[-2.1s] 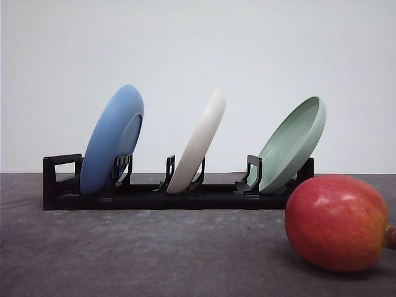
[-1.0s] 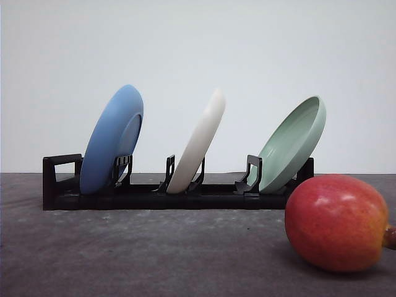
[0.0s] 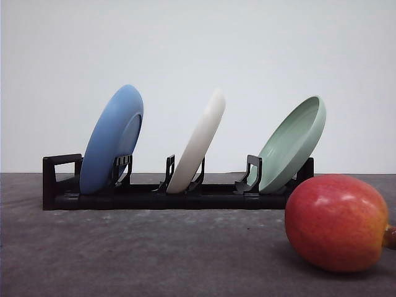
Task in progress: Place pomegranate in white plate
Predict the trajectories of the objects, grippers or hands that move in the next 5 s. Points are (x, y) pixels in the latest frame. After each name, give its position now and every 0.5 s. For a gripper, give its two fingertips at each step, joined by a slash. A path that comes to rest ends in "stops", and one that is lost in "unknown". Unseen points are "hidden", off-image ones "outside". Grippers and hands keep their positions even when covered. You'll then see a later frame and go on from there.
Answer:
white plate: (196, 142) (196, 142) (196, 142) (196, 142) (196, 142) (196, 142) (196, 136) (196, 110) (156, 73) (128, 64) (108, 140)
robot's left gripper: outside outside/(20, 28) (48, 32)/(66, 16) (146, 57)/(165, 48) (195, 93)/(217, 90) (214, 126)/(231, 128) (223, 127)/(223, 127) (219, 85)/(220, 84) (210, 20)/(211, 20) outside (166, 101)/(167, 101)
robot's right gripper: outside (388, 30)/outside stops

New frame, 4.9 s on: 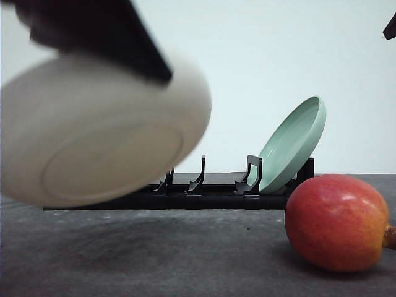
white plate: (103, 129) (128, 184) (123, 218) (121, 241) stops
red pomegranate: (337, 223) (337, 223) (337, 223) (337, 223) (337, 223) (337, 223) (337, 223) (337, 223) (329, 202) (315, 166) (181, 181)
robot's left gripper: (166, 79)/(166, 78) (186, 187)/(187, 187) (180, 211)/(186, 225) (127, 178)/(138, 179) outside/(20, 97) outside outside outside outside outside outside
robot's right gripper: (388, 29)/outside (388, 29)/outside (388, 29)/outside (388, 30)/outside (390, 34)/outside (372, 48)/outside (328, 137)/(376, 160) (311, 208)/(366, 211) (304, 232)/(344, 231) (263, 157)/(302, 168) (129, 179)/(172, 184)

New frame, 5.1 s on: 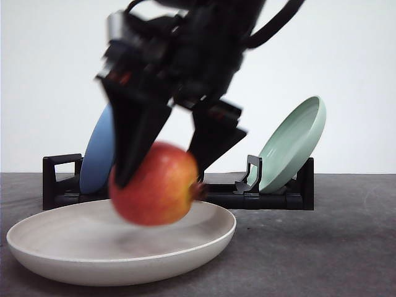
red pomegranate: (154, 184) (139, 209) stops
robot's right gripper: (117, 190)/(161, 193) (100, 217)/(146, 217) (90, 212)/(148, 213) (146, 115)/(191, 131) (281, 108)/(320, 123) (336, 101)/(377, 115) (359, 111)/(360, 112) stops

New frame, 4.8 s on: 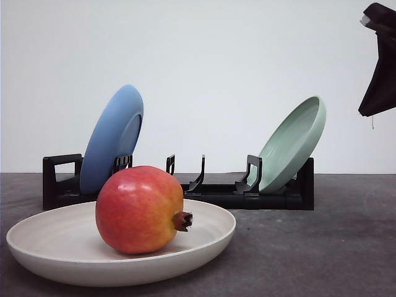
robot's right gripper: (359, 111)/(360, 112) (359, 111)/(360, 112) outside outside outside stops

